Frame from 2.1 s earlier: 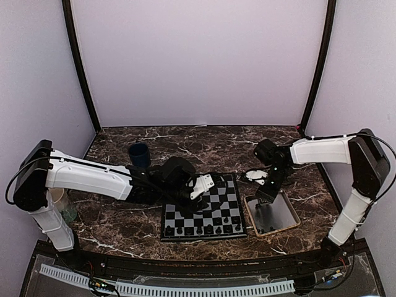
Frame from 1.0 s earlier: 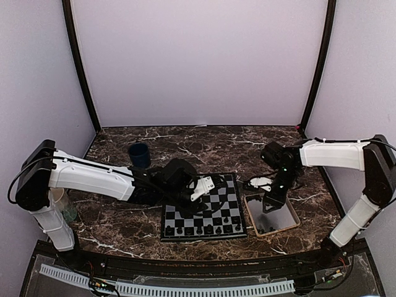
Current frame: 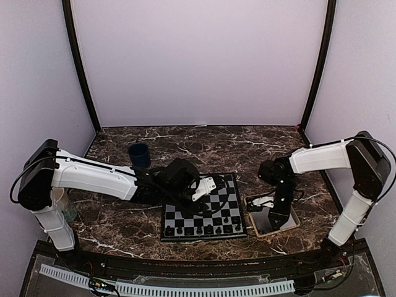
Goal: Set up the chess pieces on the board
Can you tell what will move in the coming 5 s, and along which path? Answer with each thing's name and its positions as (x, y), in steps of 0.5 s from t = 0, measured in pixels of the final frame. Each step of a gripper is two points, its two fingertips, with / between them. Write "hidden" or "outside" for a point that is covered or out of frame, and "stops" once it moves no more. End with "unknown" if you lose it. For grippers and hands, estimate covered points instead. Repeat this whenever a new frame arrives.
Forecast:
black chess pawn: (274, 228) hidden hidden hidden (295, 223) hidden hidden hidden (299, 226) stops
robot's right gripper: (274, 230)/(276, 226) (285, 226)/(286, 219) (292, 224)/(293, 219) (286, 220)/(287, 217) (282, 220)/(283, 216) (291, 222)/(293, 216) (297, 227)/(299, 222) (296, 227)/(297, 224) (280, 216)/(281, 213) (296, 224)/(298, 219) (300, 229)/(302, 224)

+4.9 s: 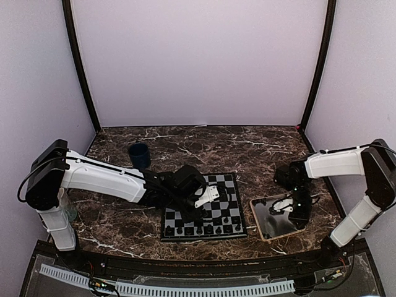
black chess pawn: (300, 227) (290, 219) (273, 205) (241, 187) (222, 188) (227, 182) hidden hidden hidden hidden hidden
robot's left gripper: (201, 203)/(206, 215) (201, 203)/(205, 215) (201, 203)/(205, 215) (196, 191)/(202, 203) (192, 178)/(200, 191) (194, 180)/(203, 192) (209, 181)/(216, 189) (214, 190)/(220, 198) (217, 193)/(220, 197) (219, 194)/(220, 196) (204, 201)/(205, 203)
robot's right gripper: (300, 228)/(302, 224) (302, 228)/(302, 226) (271, 206)/(272, 205) (236, 181)/(237, 180) (217, 192)/(218, 190) (222, 187)/(223, 183) (253, 175)/(256, 169) (255, 172)/(259, 166) stops

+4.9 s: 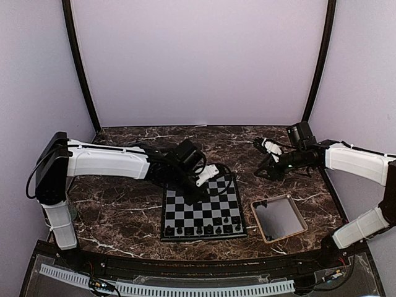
wood-rimmed metal tray: (279, 218) (279, 218) (279, 218) (279, 218) (279, 218) (279, 218) (277, 215) (275, 210) (272, 206) stops
black chess pawn: (264, 204) (264, 204) (264, 204) (264, 204) (264, 204) (264, 204) (263, 201) (262, 197) (261, 193) (265, 193) (262, 188)
black chess pawn: (270, 238) (270, 238) (270, 238) (270, 238) (270, 238) (270, 238) (269, 234) (265, 228) (263, 222) (261, 220) (260, 220)
robot's left gripper: (206, 198)/(207, 199) (208, 217)/(209, 219) (209, 217)/(210, 220) (209, 220)/(209, 223) (206, 212)/(208, 220) (205, 202)/(207, 211) (202, 194)/(206, 204) (202, 193)/(205, 203) (202, 193)/(205, 203) (202, 193)/(205, 203) (198, 192)/(202, 201)
robot's right gripper: (255, 174)/(259, 167) (255, 176)/(258, 169) (255, 177)/(258, 170) (255, 178)/(258, 171) (260, 176)/(263, 170) (276, 198)/(279, 193) (267, 205)/(270, 200) (261, 200)/(266, 195) (261, 191)/(264, 189) (268, 191)/(269, 190) (263, 191)/(264, 189)

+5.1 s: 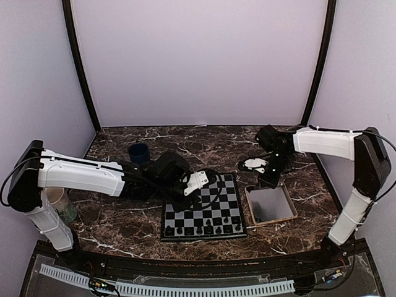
black chess pawn: (260, 187) hidden hidden hidden hidden (230, 195) (230, 195) (233, 195) (233, 196) (224, 188) (213, 180)
robot's left gripper: (195, 190)/(199, 199) (175, 153)/(182, 163) (175, 152)/(182, 162) (174, 152)/(181, 162) (174, 151)/(181, 161) (177, 154)/(184, 165) (177, 155)/(184, 165) (178, 156)/(185, 166) (178, 156)/(185, 167) (170, 148)/(179, 154) (190, 164)/(197, 166)
robot's right gripper: (261, 188)/(261, 186) (246, 186)/(246, 184) (234, 191)/(233, 189) (229, 196)/(226, 192) (228, 191)/(225, 185) (239, 189)/(236, 181) (232, 197)/(228, 189) (235, 198)/(232, 193) (235, 197)/(234, 193) (223, 186)/(222, 183) (208, 176)/(208, 174)

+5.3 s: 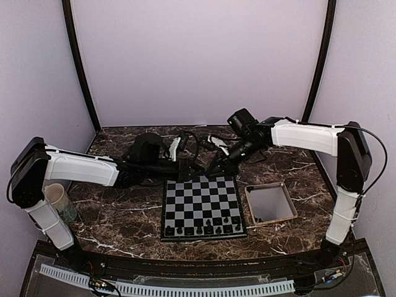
black chess pawn: (206, 174) (206, 174) (207, 177) hidden (198, 222) stops
robot's left gripper: (199, 171)/(204, 171) (204, 174)/(206, 173) (205, 174)/(207, 174) (190, 186)/(191, 187) (193, 214)/(194, 216) (196, 216)/(197, 218) (197, 219)/(198, 222) (194, 214)/(197, 222) (193, 185)/(198, 196) (180, 170)/(187, 179) (181, 170)/(187, 179)
robot's right gripper: (207, 176)/(207, 174) (207, 177)/(208, 175) (210, 179)/(210, 176) (230, 190)/(231, 184) (233, 188)/(234, 182) (233, 188)/(234, 182) (233, 188)/(234, 182) (237, 184)/(239, 178) (258, 183)/(260, 177) (262, 216)/(264, 212) (260, 220)/(262, 216)

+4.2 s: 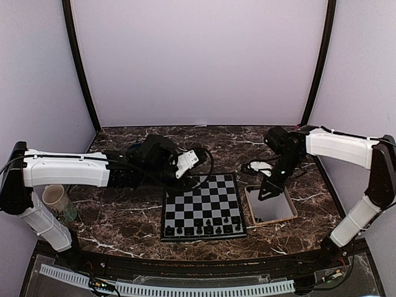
black chess pawn: (260, 220) (260, 220) (260, 220) hidden hidden hidden (280, 217) (280, 217) (280, 217) (281, 217) (284, 218)
robot's left gripper: (189, 173)/(195, 183) (181, 170)/(187, 179) (181, 170)/(187, 179) (180, 169)/(187, 178) (180, 170)/(187, 179) (180, 172)/(186, 181) (180, 172)/(187, 181) (180, 172)/(187, 181) (181, 175)/(187, 184) stops
robot's right gripper: (260, 199)/(262, 193) (261, 217)/(263, 213) (260, 220)/(262, 217) (262, 221)/(263, 218) (273, 218)/(274, 211) (279, 218)/(279, 215) (278, 216)/(278, 214) (272, 213)/(274, 208) (277, 214)/(280, 209) (280, 219)/(283, 214) (285, 219)/(286, 218)

